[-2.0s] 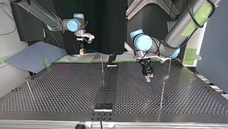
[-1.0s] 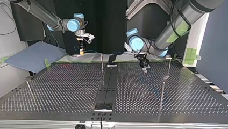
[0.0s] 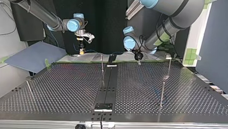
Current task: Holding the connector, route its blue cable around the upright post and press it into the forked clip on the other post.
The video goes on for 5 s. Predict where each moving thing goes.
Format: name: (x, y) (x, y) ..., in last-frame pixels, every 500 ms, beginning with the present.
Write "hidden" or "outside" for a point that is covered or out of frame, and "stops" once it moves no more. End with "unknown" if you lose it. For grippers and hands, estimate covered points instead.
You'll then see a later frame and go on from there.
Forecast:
blue cable with connector: (120, 52) (120, 52) (120, 52) (120, 52) (121, 52) (121, 52) (122, 52) (123, 52) (124, 52) (124, 50) (125, 50)
robot's left gripper: (141, 62) (140, 55) (135, 56) (131, 53) (125, 53) (118, 51) (114, 53) (114, 55) (111, 53) (112, 51) (115, 52)
robot's right gripper: (83, 52) (83, 52) (83, 52) (83, 51) (83, 51) (84, 51) (83, 51) (86, 52) (87, 52) (88, 51) (90, 51)

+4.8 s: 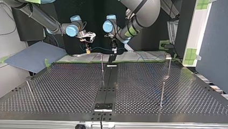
blue cable with connector: (125, 50) (125, 50) (125, 50) (125, 50) (126, 51) (126, 51) (125, 51) (124, 52) (122, 52) (121, 53) (121, 55)
robot's left gripper: (114, 51) (115, 52) (111, 53) (113, 54) (115, 55) (116, 54) (115, 55) (113, 55) (110, 56) (109, 57) (108, 60)
robot's right gripper: (89, 51) (90, 51) (90, 51) (90, 50) (90, 50) (90, 50) (88, 52) (86, 54) (82, 55) (80, 55) (79, 57)

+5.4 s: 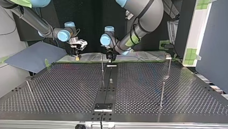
robot's left gripper: (110, 61) (111, 62) (110, 58) (106, 56) (104, 53) (105, 54) (104, 54) (103, 53) (105, 54) (108, 50) (112, 48)

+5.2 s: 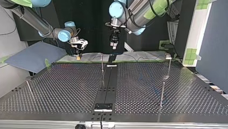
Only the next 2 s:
robot's left gripper: (113, 47) (117, 46) (123, 44) (125, 43) (128, 45)

